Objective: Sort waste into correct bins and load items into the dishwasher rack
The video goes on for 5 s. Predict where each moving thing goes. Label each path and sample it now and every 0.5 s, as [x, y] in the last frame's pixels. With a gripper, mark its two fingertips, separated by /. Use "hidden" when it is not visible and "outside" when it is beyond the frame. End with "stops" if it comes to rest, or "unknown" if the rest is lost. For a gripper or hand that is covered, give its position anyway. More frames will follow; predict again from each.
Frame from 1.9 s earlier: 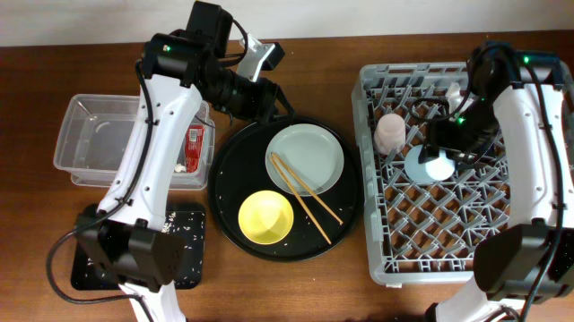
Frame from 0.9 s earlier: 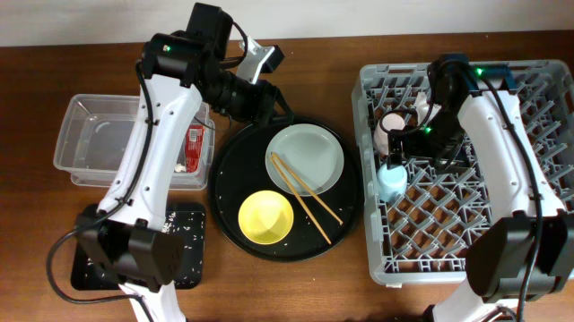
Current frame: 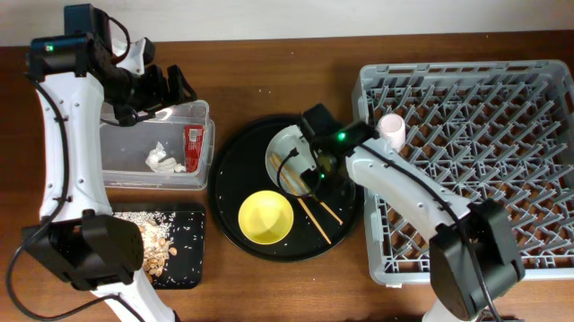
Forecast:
wooden chopstick: [308, 188] [308, 188] [308, 188] [308, 187] [309, 187] [310, 186] [310, 186] [355, 159] [407, 131] [428, 137] [414, 150]
robot's right gripper: [313, 190]/[327, 180] [305, 186]/[318, 177] [302, 187]/[314, 178] [304, 188]/[312, 182] [302, 171]/[304, 169] [305, 187]/[317, 178] [305, 183]/[313, 178] [309, 179]/[309, 179] [412, 130]/[412, 130] [420, 134]/[444, 132] [318, 146]/[355, 138]

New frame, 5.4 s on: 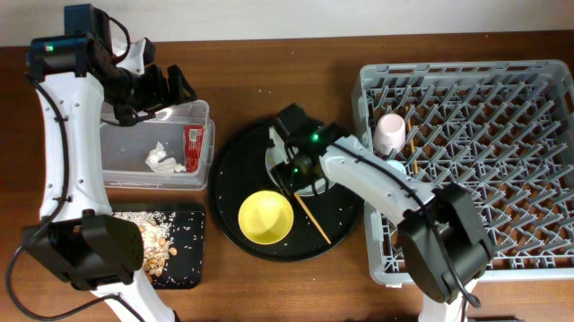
wooden chopstick: [300, 200] [300, 200] [297, 202] [283, 210] [283, 210] [284, 194] [388, 140] [428, 151] stops
yellow bowl: [265, 217] [265, 217] [263, 219] [259, 221] [250, 216] stops
robot's right gripper: [281, 183]/[303, 172] [298, 205]/[311, 197] [295, 208]/[302, 204] [289, 214]/[296, 211] [285, 220]/[293, 214] [289, 205]/[289, 205] [382, 135]/[383, 135] [429, 128]/[451, 126] [385, 129]/[404, 131] [330, 139]/[349, 140] [336, 169]/[350, 170]

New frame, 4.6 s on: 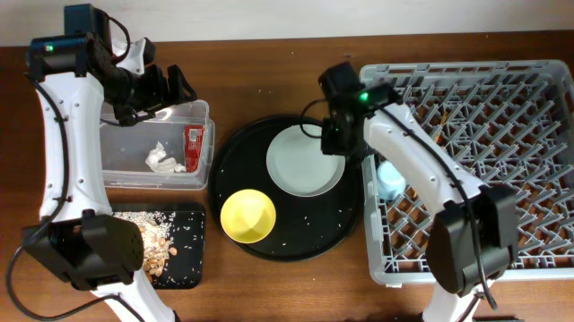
wooden chopstick: [430, 155] [430, 155] [430, 155] [430, 155] [430, 155] [430, 155] [430, 155] [430, 155] [438, 157] [445, 160] [452, 163]
yellow bowl: [248, 216] [248, 216] [248, 216] [248, 214] [288, 176] [357, 112] [407, 88] [445, 90] [441, 98] [437, 106] [433, 114]
robot's right gripper: [331, 145]/[350, 147] [335, 169]/[350, 170] [250, 206]/[267, 198] [223, 231]/[239, 216] [240, 236]/[243, 234] [270, 162]/[270, 162] [426, 71]/[426, 71] [449, 90]/[449, 90] [436, 92]/[436, 92] [470, 113]/[470, 126] [420, 112]/[438, 116]

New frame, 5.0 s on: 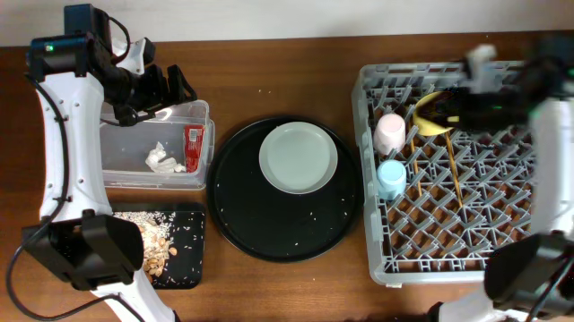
pale grey plate: [298, 157] [294, 165] [290, 172] [286, 180] [435, 145] [514, 126] [491, 133] [491, 143] stops
robot's right gripper: [420, 112]/[438, 116] [315, 169]/[344, 162] [319, 177]/[328, 176] [325, 172]/[325, 172] [502, 113]/[502, 113] [558, 108]/[559, 108] [505, 106]/[533, 99] [452, 101]/[505, 94] [436, 100]/[486, 94] [467, 87]/[532, 82] [535, 217]/outside

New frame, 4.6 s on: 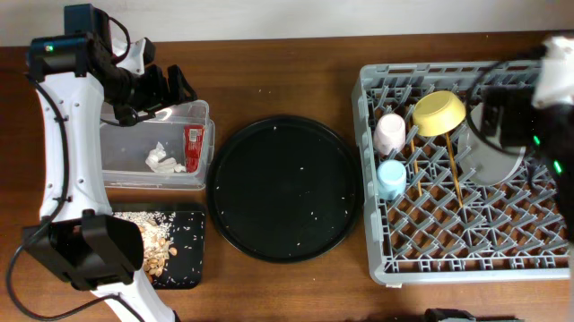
robot's left gripper: [158, 114]/[197, 97] [158, 114]/[197, 97] [158, 114]/[197, 97] [158, 114]/[197, 97] [158, 114]/[197, 97] [158, 114]/[197, 97] [174, 106]/[217, 95] [208, 123]/[258, 131] [191, 198]/[236, 210] [192, 200]/[234, 214] [170, 198]/[218, 212]
robot's right gripper: [489, 93]/[564, 91] [570, 279]/outside [466, 222]/[541, 218] [391, 199]/[440, 186] [406, 197]/[454, 191] [388, 202]/[435, 190] stops

